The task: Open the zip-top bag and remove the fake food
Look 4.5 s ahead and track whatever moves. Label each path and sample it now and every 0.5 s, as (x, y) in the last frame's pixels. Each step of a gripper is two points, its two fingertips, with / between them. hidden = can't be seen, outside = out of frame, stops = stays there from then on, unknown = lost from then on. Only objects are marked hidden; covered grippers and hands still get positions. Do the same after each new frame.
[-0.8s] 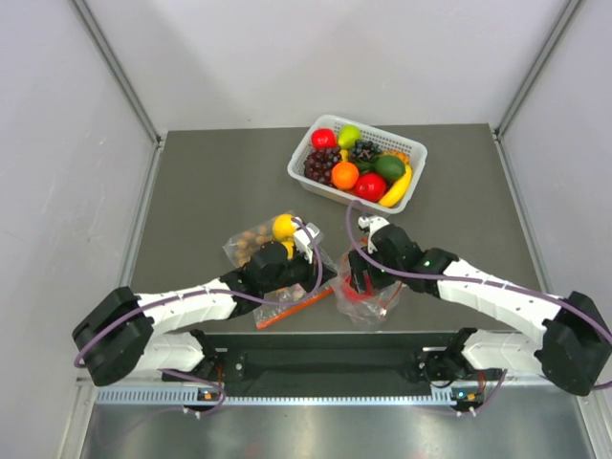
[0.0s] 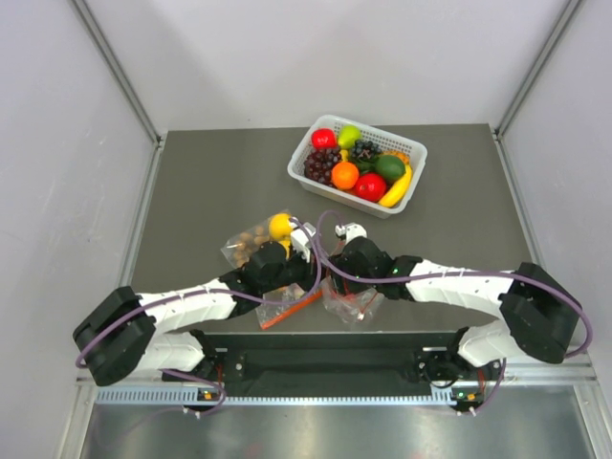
clear zip-top bag with orange seal: (356, 290) (363, 291) (360, 288) (360, 288) (358, 288) (361, 288) (364, 289) (369, 291) (375, 293) (377, 294)
red fake apple: (351, 285) (361, 279) (365, 247) (363, 144) (362, 158) (363, 157) stops
robot's left gripper: (332, 271)/(332, 271) (330, 272)/(330, 272) (328, 278)/(328, 278) (327, 279)/(327, 279) (326, 281)/(326, 281) (328, 282)/(328, 282) (328, 280)/(328, 280) (311, 262)/(336, 276) (265, 240)/(299, 244) (232, 220)/(269, 217)
robot's right gripper: (334, 286)/(352, 279) (351, 281)/(373, 273) (360, 245)/(382, 238) (356, 138)/(378, 135) (353, 154)/(373, 151) (357, 157)/(379, 152) (354, 144)/(385, 135) (386, 175)/(421, 168) (420, 206)/(458, 205) (430, 211)/(469, 212)

